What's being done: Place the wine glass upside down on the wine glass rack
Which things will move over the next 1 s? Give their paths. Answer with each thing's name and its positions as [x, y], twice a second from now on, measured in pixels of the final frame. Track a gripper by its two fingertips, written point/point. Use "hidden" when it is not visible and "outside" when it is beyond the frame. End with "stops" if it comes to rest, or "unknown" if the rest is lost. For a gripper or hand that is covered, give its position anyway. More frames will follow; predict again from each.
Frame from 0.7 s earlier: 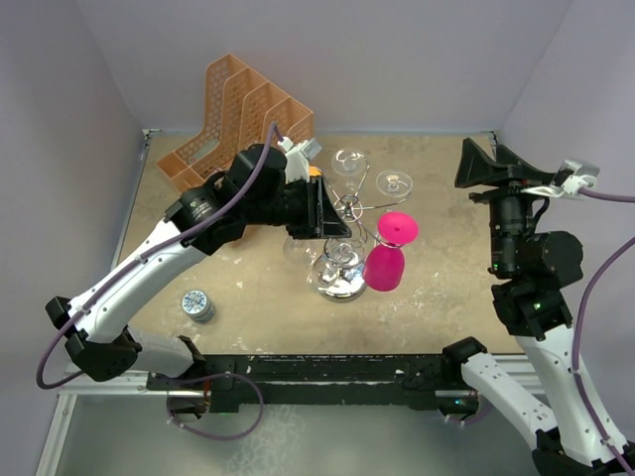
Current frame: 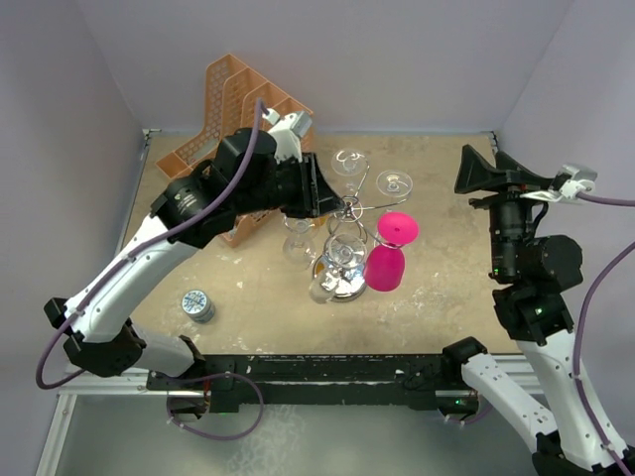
robot's left gripper: [335, 203]/[342, 203] [214, 191]/[232, 189] [164, 211]/[188, 206]
robot's right gripper: [467, 143]/[497, 149] [461, 166]/[493, 173] [476, 186]/[509, 195]

